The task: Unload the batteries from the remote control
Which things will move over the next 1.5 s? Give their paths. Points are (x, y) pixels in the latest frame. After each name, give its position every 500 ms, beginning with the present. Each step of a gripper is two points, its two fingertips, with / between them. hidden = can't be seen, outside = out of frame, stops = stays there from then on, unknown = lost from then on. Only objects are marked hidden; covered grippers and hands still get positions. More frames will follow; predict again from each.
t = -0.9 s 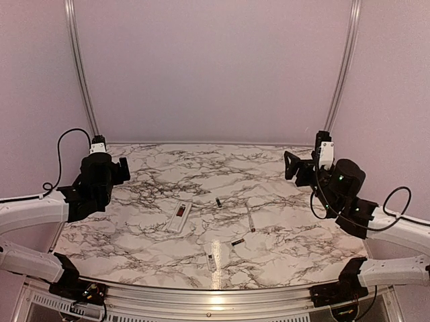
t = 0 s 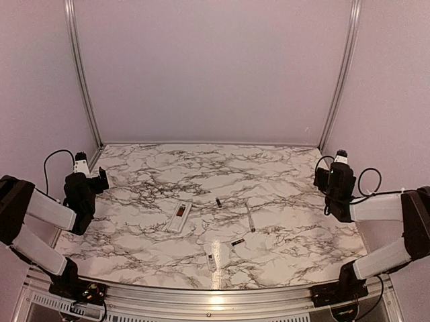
robot's right gripper: (323, 170)/(346, 177) (316, 174)/(340, 177) (313, 176)/(337, 177) (312, 181)/(336, 181)

